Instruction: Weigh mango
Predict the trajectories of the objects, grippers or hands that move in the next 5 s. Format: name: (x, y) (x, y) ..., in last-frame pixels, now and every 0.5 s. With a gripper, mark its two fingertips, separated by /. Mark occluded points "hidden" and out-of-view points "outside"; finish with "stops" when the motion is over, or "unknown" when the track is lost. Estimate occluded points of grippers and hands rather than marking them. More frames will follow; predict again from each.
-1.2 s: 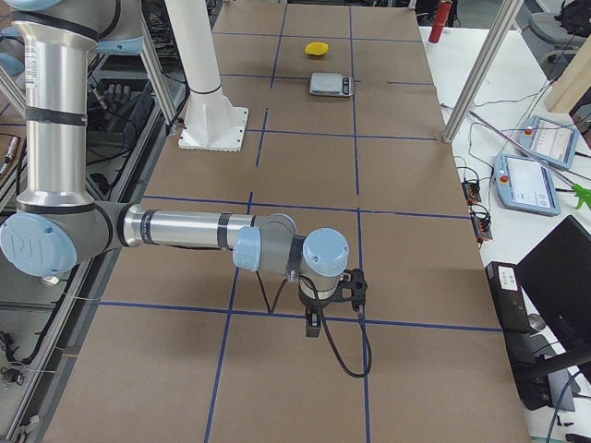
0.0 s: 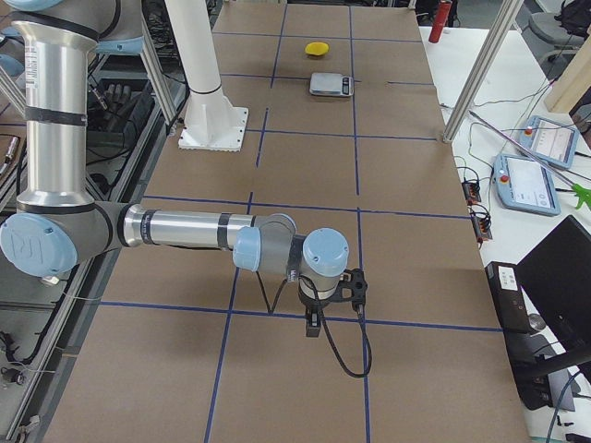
yellow mango: (317, 49) (317, 49) (317, 49) (317, 49) (317, 49) (320, 52) (328, 62) (332, 71) (330, 76) stops
right gripper: outside outside (320, 43)/(320, 38) (320, 46)/(320, 41) (319, 51)/(319, 45) (321, 57)/(321, 52) (328, 68)/(328, 62) (333, 76)/(333, 70) (333, 77)/(333, 70) (345, 54)/(345, 49) (352, 42)/(352, 36)

